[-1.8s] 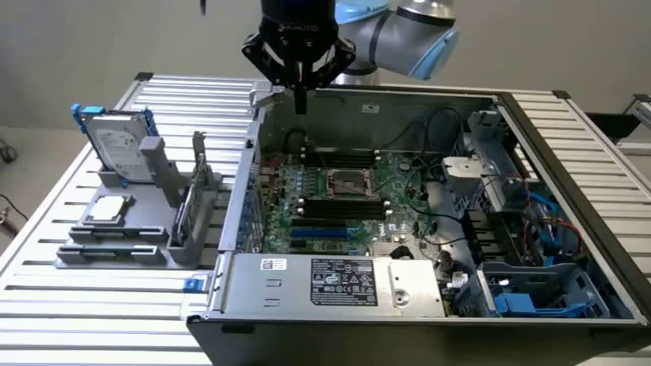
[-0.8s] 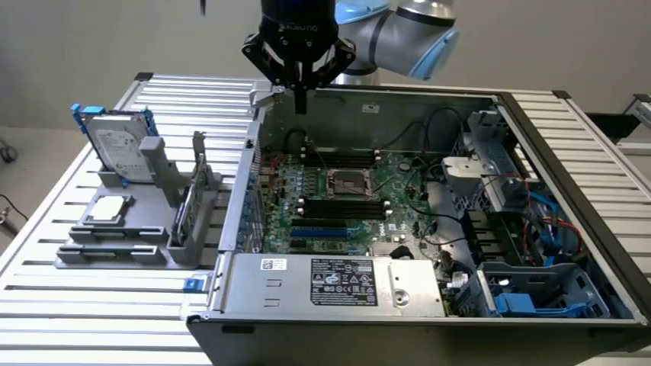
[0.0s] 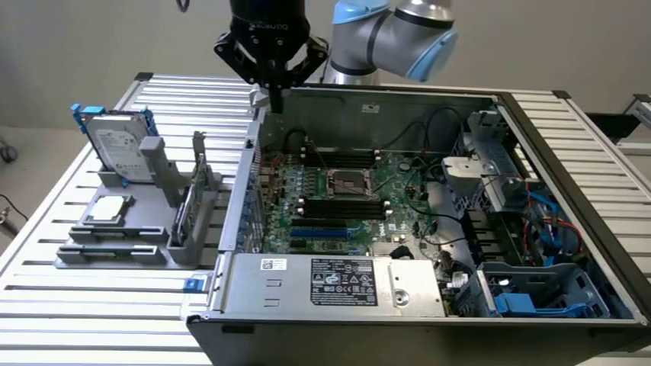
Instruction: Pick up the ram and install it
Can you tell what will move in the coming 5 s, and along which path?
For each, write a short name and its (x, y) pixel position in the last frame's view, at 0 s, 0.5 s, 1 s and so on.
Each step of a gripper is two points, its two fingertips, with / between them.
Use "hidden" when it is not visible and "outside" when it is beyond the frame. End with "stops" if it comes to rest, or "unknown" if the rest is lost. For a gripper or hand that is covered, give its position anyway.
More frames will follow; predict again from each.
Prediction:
gripper: (280, 107)/(279, 107) (263, 107)/(262, 107) (245, 107)/(245, 107) (227, 107)/(227, 107) (210, 107)/(209, 107) (192, 108)/(191, 108) (174, 108)/(173, 108) (156, 109)/(155, 109) (142, 111)/(142, 111) (134, 115)/(133, 115) (126, 119)/(125, 119)

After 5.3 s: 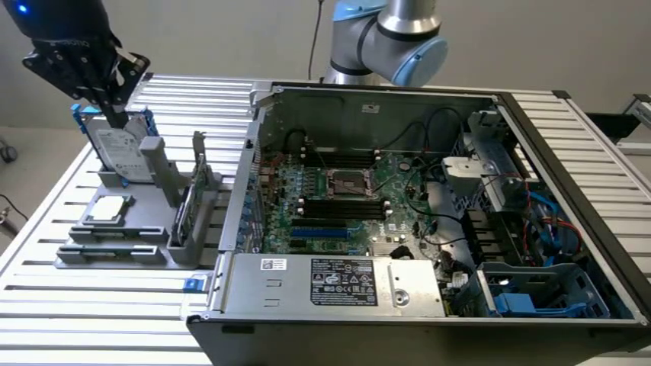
gripper: (121, 122)/(121, 122) (114, 127)/(114, 127) (108, 131)/(108, 131) (102, 136)/(102, 136) (96, 141)/(96, 141) (90, 146)/(89, 146) (83, 152)/(83, 151) (78, 157)/(77, 157) (72, 163)/(72, 163) (69, 168)/(68, 168) (67, 170)/(67, 170)

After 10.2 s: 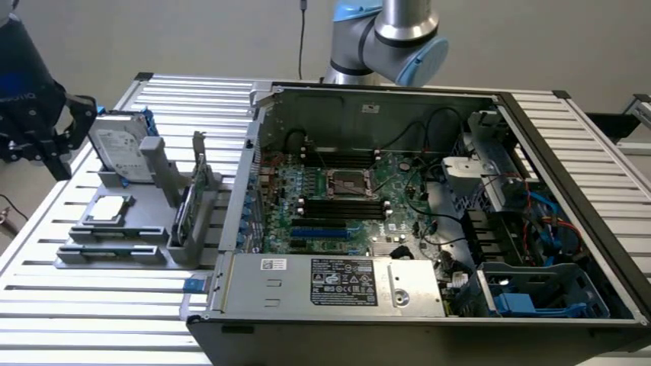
gripper: (63, 175)/(63, 175) (63, 175)/(62, 175) (63, 176)/(62, 176) (64, 178)/(63, 179) (65, 181)/(64, 181) (66, 183)/(66, 183) (68, 186)/(67, 186) (70, 188)/(69, 189) (72, 191)/(72, 191) (75, 194)/(75, 194) (78, 197)/(78, 197)

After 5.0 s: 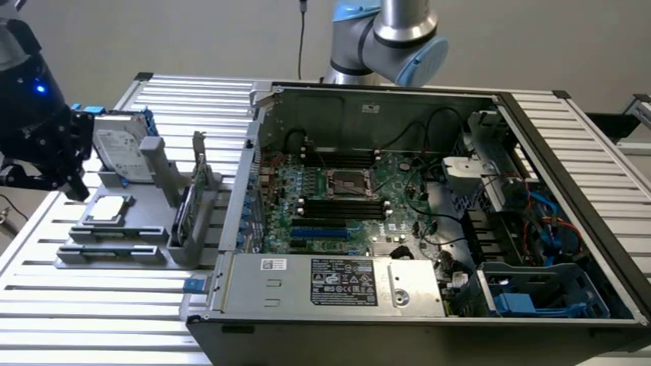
gripper: (78, 197)/(78, 197) (82, 200)/(82, 200) (85, 204)/(85, 204) (84, 208)/(84, 208) (82, 209)/(77, 217) (84, 212)/(77, 224) (87, 217)/(80, 229) (90, 222)/(83, 234) (92, 226)/(86, 238) (95, 231)/(88, 243) (97, 235)/(91, 247)

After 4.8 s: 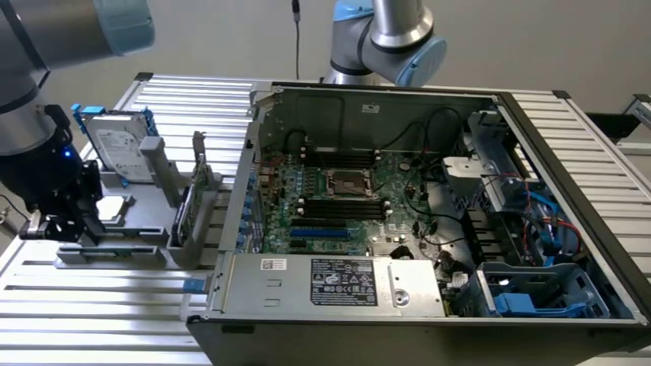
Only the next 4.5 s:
gripper: (96, 233)/(90, 245) (99, 237)/(93, 249) (102, 240)/(96, 252) (104, 244)/(98, 256) (107, 247)/(101, 259) stops

